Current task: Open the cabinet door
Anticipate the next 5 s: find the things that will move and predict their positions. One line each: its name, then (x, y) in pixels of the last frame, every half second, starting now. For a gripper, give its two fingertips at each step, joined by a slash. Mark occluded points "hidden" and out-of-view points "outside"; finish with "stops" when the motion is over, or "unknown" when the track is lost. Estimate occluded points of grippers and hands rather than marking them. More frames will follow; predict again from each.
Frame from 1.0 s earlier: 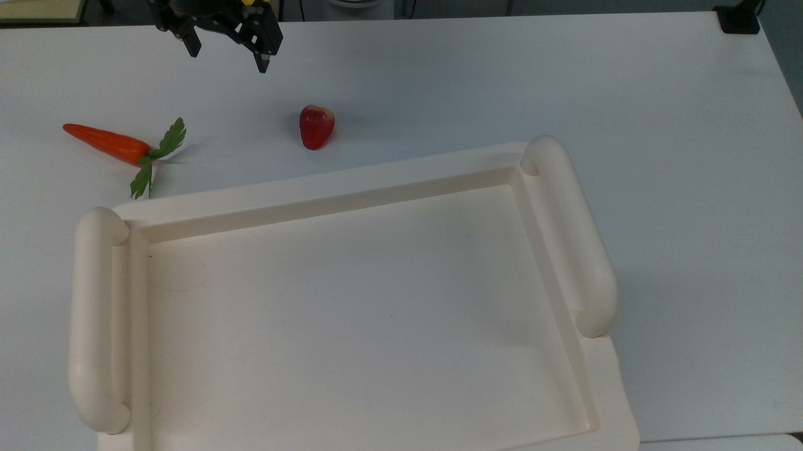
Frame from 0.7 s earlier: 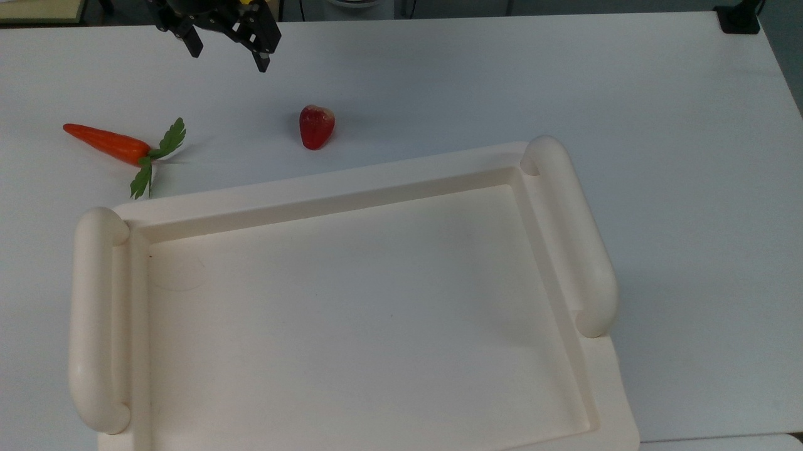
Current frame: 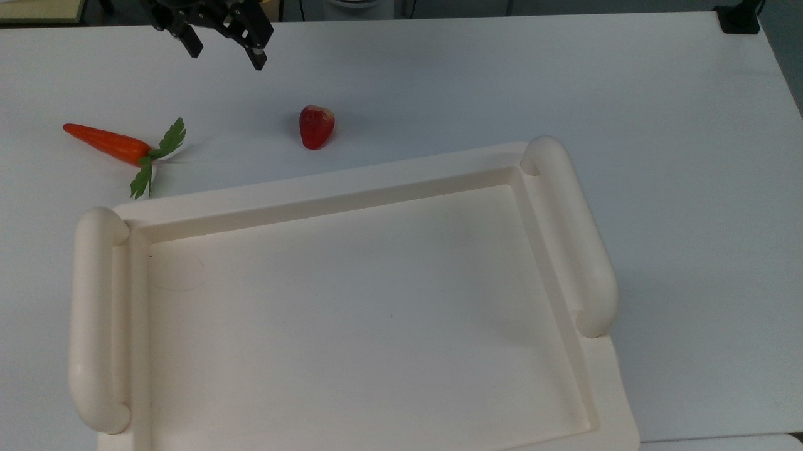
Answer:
cream cabinet door: hidden hidden hidden hidden hidden hidden hidden hidden (324, 188) (268, 161) (218, 144)
cream toy cabinet with tray top: (351, 326) (351, 326) (351, 326) (351, 326) (351, 326) (353, 329) (353, 336) (351, 335) (340, 319) (337, 314) (336, 313)
gripper: (205, 57)/(263, 68) (261, 102)/(326, 106) (281, 152)/(357, 152) (347, 170)/(430, 163) (389, 194)/(464, 186) (430, 221)/(493, 213) (455, 222)/(479, 219) (452, 198)/(469, 196) (401, 135)/(417, 132) (288, 66)/(325, 60) (203, 33)/(275, 33)

